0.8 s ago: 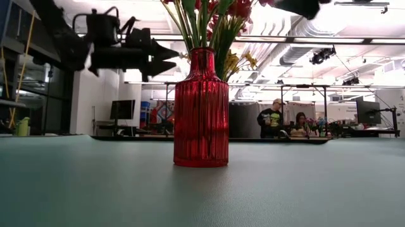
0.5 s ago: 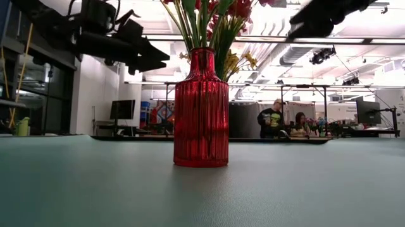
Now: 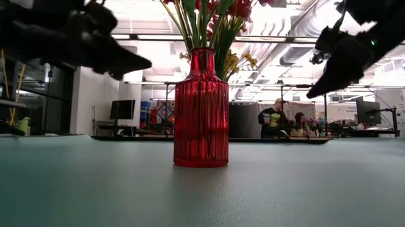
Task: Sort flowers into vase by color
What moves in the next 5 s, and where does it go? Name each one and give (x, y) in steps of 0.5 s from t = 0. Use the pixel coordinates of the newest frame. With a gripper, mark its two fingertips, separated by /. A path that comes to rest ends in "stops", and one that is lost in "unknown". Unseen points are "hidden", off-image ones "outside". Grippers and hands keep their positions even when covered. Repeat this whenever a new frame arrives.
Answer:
robot's left gripper: (153, 63)/(152, 63) (130, 68)/(130, 68) (132, 56)/(132, 56) (132, 56)/(132, 56) (123, 41)/(123, 41) (112, 16)/(112, 16) outside outside (108, 58)/(108, 58) (99, 51)/(99, 51) (99, 51)/(99, 51)
robot's right gripper: (308, 94)/(308, 95) (308, 85)/(308, 85) (330, 37)/(330, 37) (328, 58)/(328, 58) (333, 52)/(333, 52) (335, 55)/(335, 55) (335, 57)/(335, 57) stops

